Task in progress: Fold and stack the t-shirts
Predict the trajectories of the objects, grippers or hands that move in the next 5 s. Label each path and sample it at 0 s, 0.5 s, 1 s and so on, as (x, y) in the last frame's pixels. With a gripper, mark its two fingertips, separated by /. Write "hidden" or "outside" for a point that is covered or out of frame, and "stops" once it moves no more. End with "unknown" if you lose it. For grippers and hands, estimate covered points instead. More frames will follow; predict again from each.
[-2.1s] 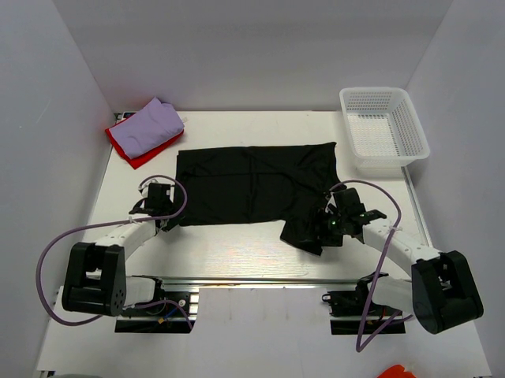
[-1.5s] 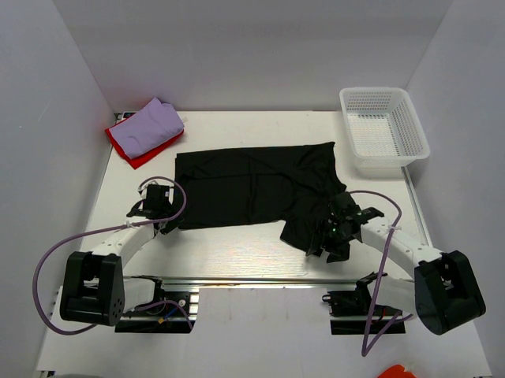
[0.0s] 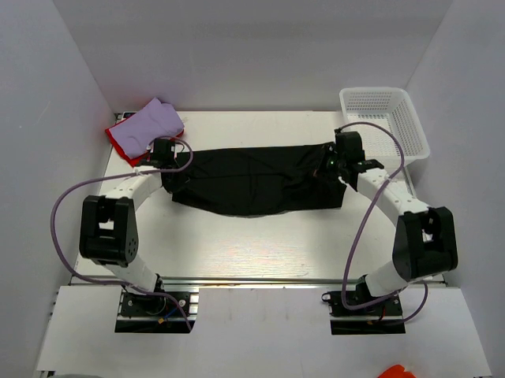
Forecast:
black t-shirt: (256, 180) (256, 172) (255, 170) (254, 169) (254, 169) (253, 169) (252, 169) (249, 171) (244, 176) (249, 188) (250, 190)
robot's left gripper: (183, 187)/(183, 187) (176, 175)/(176, 175) (176, 165)/(176, 165) (165, 167)/(184, 154) (181, 168)/(200, 157) (185, 175)/(204, 166) (183, 175)/(202, 166) (179, 181)/(198, 171) (189, 214)/(208, 203) (234, 262)/(253, 259) (221, 223)/(245, 226)
robot's right gripper: (310, 173)/(310, 173) (312, 151)/(312, 151) (312, 139)/(312, 139) (297, 132)/(314, 138) (294, 161)/(312, 167) (281, 162)/(296, 166) (268, 141)/(281, 146) (276, 146)/(292, 150) (277, 150)/(294, 155) (263, 135)/(277, 138) (260, 143)/(278, 142)

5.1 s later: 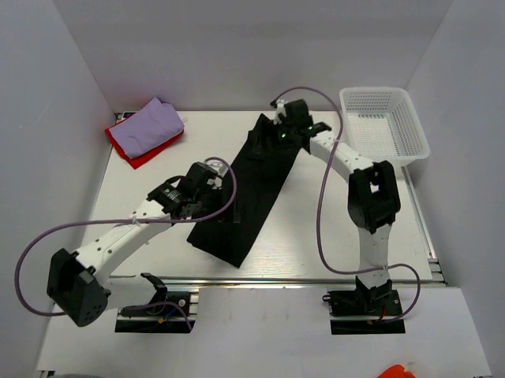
black t-shirt: (250, 190) (252, 188) (268, 176) (284, 176) (285, 176) (285, 176) (285, 178) (285, 178) (285, 178) (284, 180) (282, 185)
robot's left gripper: (215, 219)/(240, 220) (187, 221)/(214, 214) (189, 218)/(215, 213) (204, 218)/(229, 216) (213, 219)/(237, 219) (216, 221)/(240, 221) (217, 221)/(241, 221) (237, 228)/(259, 231) (249, 231)/(265, 235) (259, 237)/(264, 238) (262, 245)/(262, 245)
robot's right gripper: (254, 152)/(273, 149) (251, 196)/(271, 195) (270, 173)/(289, 176) (294, 175)/(314, 178) (284, 219)/(301, 219) (273, 225)/(288, 223) (271, 234)/(285, 232) (288, 212)/(308, 212) (307, 229)/(329, 234) (306, 238)/(315, 240) (309, 242)/(309, 242)

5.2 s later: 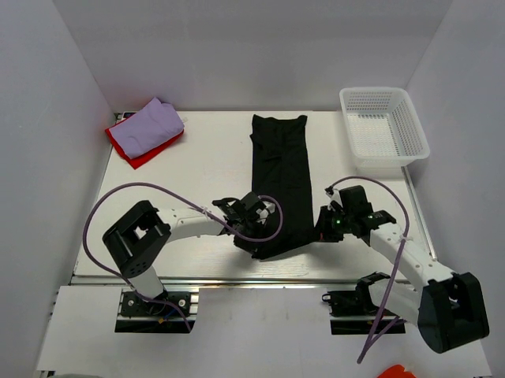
black t-shirt: (281, 187) (281, 178) (281, 167) (281, 162) stops
robot's left gripper: (257, 254)/(257, 254) (265, 217)/(265, 217) (265, 176)/(265, 176) (257, 161)/(257, 161) (257, 159)/(257, 159) (235, 142)/(254, 138) (233, 177)/(251, 175) (266, 189)/(279, 195) (269, 195)/(281, 203) (264, 195)/(277, 203) (242, 181)/(262, 187)
robot's right gripper: (309, 239)/(309, 239) (306, 218)/(306, 218) (305, 179)/(305, 179) (306, 158)/(306, 158) (304, 157)/(304, 157) (298, 139)/(317, 145) (276, 166)/(292, 167) (266, 163)/(281, 165) (264, 137)/(279, 142) (275, 131)/(292, 134) (297, 181)/(316, 186)

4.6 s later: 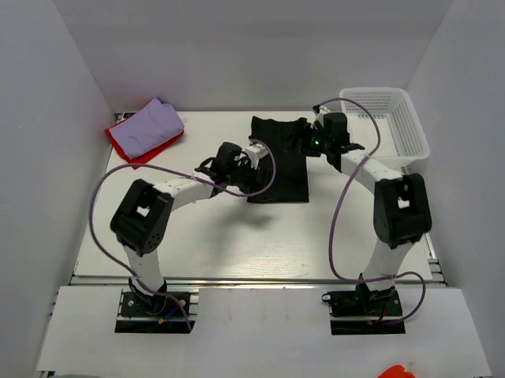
black t-shirt: (279, 161) (279, 161) (279, 161) (279, 161) (274, 187) (271, 195) (270, 195) (270, 190) (267, 183) (264, 177) (264, 175)
robot's left gripper: (261, 187)/(276, 196) (238, 195)/(257, 199) (247, 198)/(256, 200) (255, 198)/(255, 198) (248, 226)/(248, 226) (255, 223)/(255, 223) (243, 193)/(243, 193) (236, 172)/(236, 172) (235, 163)/(235, 163) (233, 158)/(233, 158) (227, 144)/(247, 144)
robot's right gripper: (281, 146)/(298, 148) (298, 190)/(317, 196) (299, 195)/(309, 199) (304, 200)/(304, 200) (308, 223)/(308, 223) (310, 219)/(310, 219) (308, 191)/(308, 191) (304, 173)/(304, 173) (299, 163)/(299, 163) (292, 156)/(292, 156) (288, 145)/(303, 152)

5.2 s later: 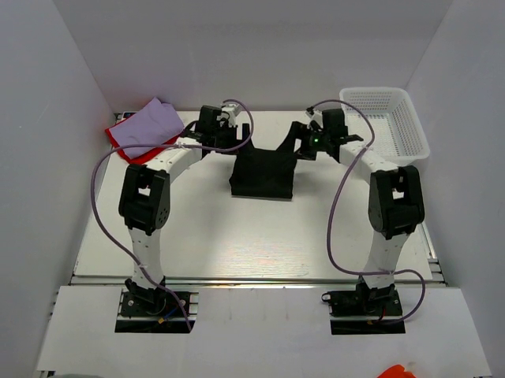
black t-shirt: (264, 174) (264, 174) (265, 173) (265, 173) (266, 173) (267, 173) (261, 172) (239, 146) (193, 125) (166, 111) (156, 113)
robot's left gripper: (236, 150)/(255, 152) (245, 155)/(262, 156) (245, 154)/(261, 155) (232, 150)/(252, 151) (239, 169)/(255, 170) (247, 171)/(252, 172) (246, 168)/(246, 168) (231, 126)/(231, 126) (188, 106)/(188, 106) (155, 87)/(155, 87) (138, 101)/(138, 101)
robot's right gripper: (276, 152)/(291, 156) (271, 152)/(282, 161) (282, 151)/(290, 161) (295, 144)/(308, 147) (300, 172)/(314, 177) (303, 171)/(318, 174) (304, 171)/(320, 174) (304, 172)/(320, 175) (304, 174)/(321, 178) (302, 175)/(318, 179) (300, 174)/(315, 178)

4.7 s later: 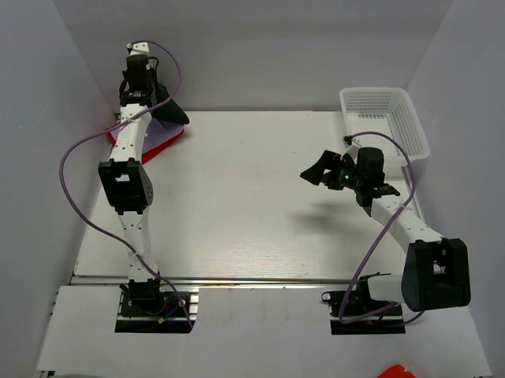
black t-shirt: (157, 106) (155, 117) (155, 119) (154, 123) stops
robot's left gripper: (147, 84)/(147, 84) (137, 109)/(137, 109) (134, 117)/(134, 117) (125, 126)/(132, 124) (118, 138)/(128, 133) (133, 135)/(133, 135) (125, 130)/(125, 130) (127, 135)/(130, 133) (126, 148)/(144, 141) (110, 132)/(135, 121) (145, 167)/(169, 159)
robot's right gripper: (302, 174)/(318, 177) (299, 175)/(314, 178) (299, 176)/(314, 180) (298, 177)/(313, 181) (297, 179)/(312, 183) (297, 179)/(312, 183) (297, 179)/(311, 183) (296, 181)/(310, 185) (296, 181)/(310, 185) (298, 174)/(312, 176) (301, 176)/(316, 177)

